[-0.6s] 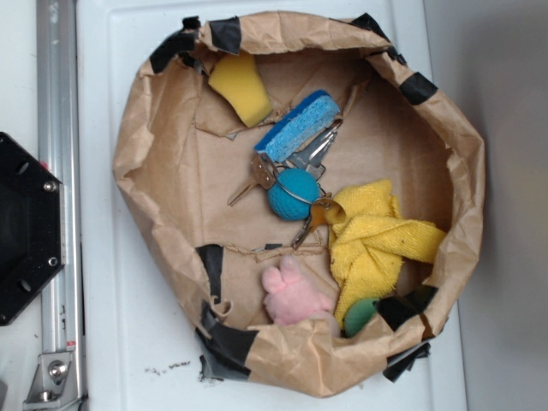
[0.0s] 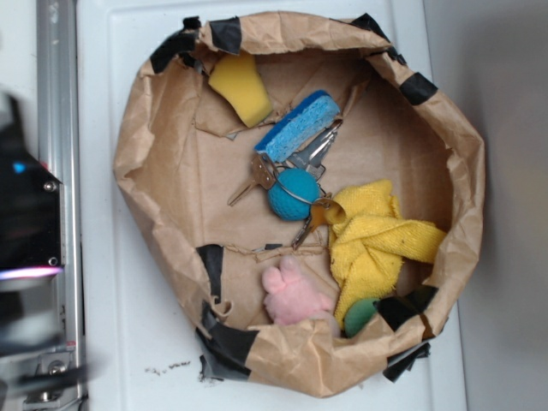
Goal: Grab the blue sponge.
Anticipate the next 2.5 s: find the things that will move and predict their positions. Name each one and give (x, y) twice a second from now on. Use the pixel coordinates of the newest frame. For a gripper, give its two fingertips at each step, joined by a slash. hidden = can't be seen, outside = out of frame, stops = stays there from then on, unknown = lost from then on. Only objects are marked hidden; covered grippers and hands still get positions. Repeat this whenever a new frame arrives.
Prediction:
black robot gripper: outside outside (316, 192)/(256, 119) (304, 188)/(250, 113) (305, 171)/(259, 106) (315, 160)/(277, 105)

